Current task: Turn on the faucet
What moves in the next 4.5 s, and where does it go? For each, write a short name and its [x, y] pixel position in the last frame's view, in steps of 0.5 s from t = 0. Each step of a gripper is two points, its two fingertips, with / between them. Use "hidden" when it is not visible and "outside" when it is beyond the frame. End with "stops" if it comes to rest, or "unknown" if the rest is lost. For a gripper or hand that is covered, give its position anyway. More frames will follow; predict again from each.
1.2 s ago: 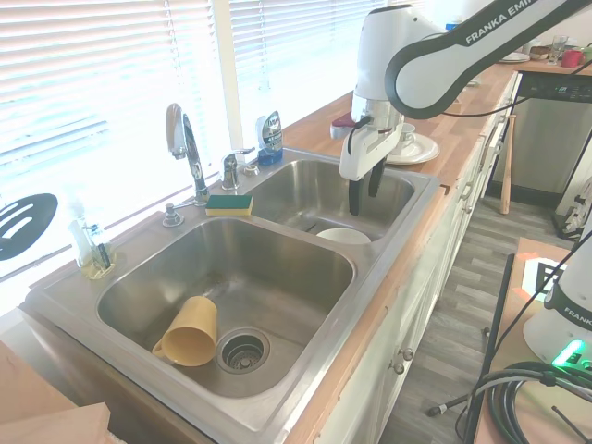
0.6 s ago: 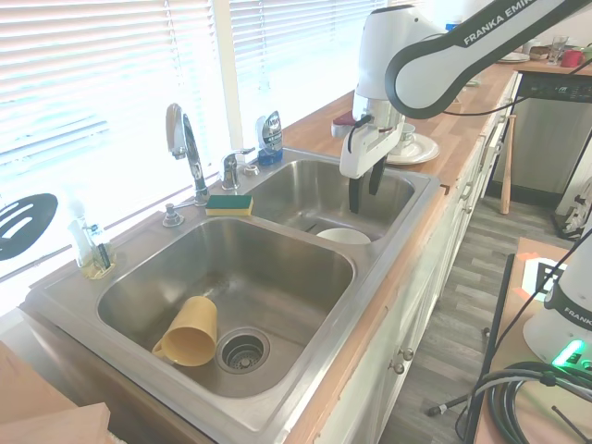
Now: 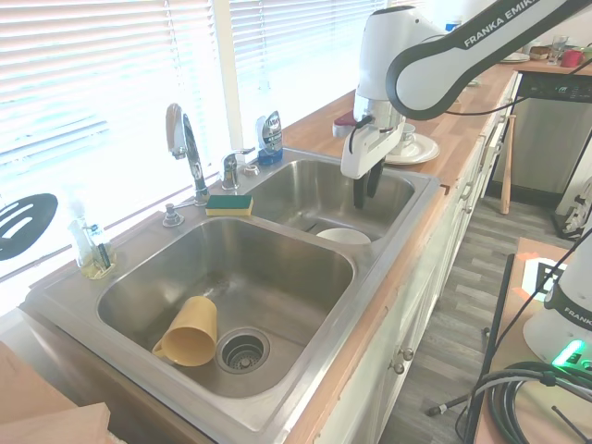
gripper: [372, 197]/[362, 208] [362, 201]/[357, 206] [299, 189]/[299, 189] [269, 176]/[269, 176] [251, 167]/[251, 167] [241, 154]/[241, 154] [240, 146]/[240, 146] [251, 161]/[251, 161] [301, 181]/[301, 181] [365, 181]/[365, 181]

